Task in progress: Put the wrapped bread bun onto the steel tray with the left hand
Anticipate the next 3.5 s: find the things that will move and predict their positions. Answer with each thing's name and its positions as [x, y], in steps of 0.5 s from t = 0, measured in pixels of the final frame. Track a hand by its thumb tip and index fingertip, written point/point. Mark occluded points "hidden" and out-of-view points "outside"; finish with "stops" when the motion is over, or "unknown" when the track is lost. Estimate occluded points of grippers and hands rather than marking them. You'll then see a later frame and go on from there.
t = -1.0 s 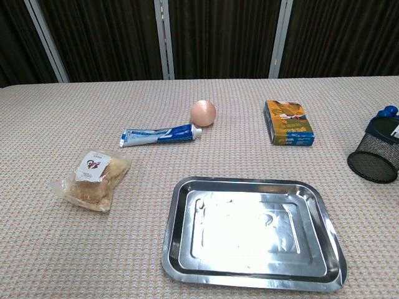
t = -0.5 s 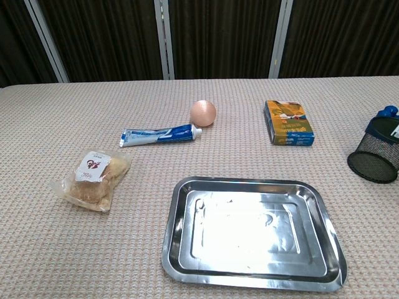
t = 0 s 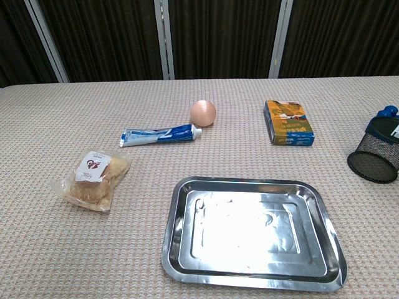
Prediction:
wrapped bread bun: [94, 181] [94, 181] [99, 179] [106, 176] [141, 168] [203, 174] [247, 209] [247, 209]
five-fingered robot hand: outside [0, 184]/[39, 116] [70, 199]/[106, 152] [111, 189]/[128, 163] [153, 173]/[159, 156] [210, 179]/[237, 138] [201, 184]/[240, 95] [90, 148]/[123, 66]

